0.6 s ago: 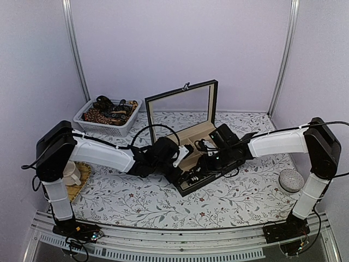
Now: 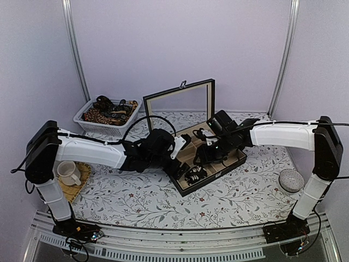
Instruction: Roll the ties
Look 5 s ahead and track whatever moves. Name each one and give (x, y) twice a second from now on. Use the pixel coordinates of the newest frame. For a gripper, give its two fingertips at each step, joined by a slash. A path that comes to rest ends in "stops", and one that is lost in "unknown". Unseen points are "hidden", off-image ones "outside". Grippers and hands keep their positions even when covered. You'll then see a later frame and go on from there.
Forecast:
black display box with glass lid: (193, 141) (193, 141) (193, 141) (193, 141) (193, 141) (193, 141) (193, 141) (192, 140) (185, 131) stops
rolled black-and-white tie: (195, 175) (195, 175) (195, 175) (195, 175) (195, 175) (195, 175) (195, 175) (195, 175) hidden (168, 162) (168, 162)
robot's left gripper: (173, 153)/(189, 168) (165, 133)/(185, 146) (152, 131)/(172, 143) (148, 128)/(168, 140) (145, 129)/(166, 140) (140, 130)/(161, 141) (125, 130)/(146, 136) (105, 139)/(125, 137) (87, 137)/(107, 132) (72, 125)/(92, 120) (79, 133)/(98, 132)
robot's right gripper: (193, 164)/(202, 163) (194, 174)/(197, 173) (193, 178)/(196, 177) (185, 153)/(190, 152) (200, 175)/(204, 173) (196, 169)/(205, 165) (205, 172)/(225, 162) (207, 197)/(225, 188) (163, 186)/(182, 178) (191, 173)/(212, 166) (262, 127)/(281, 133)

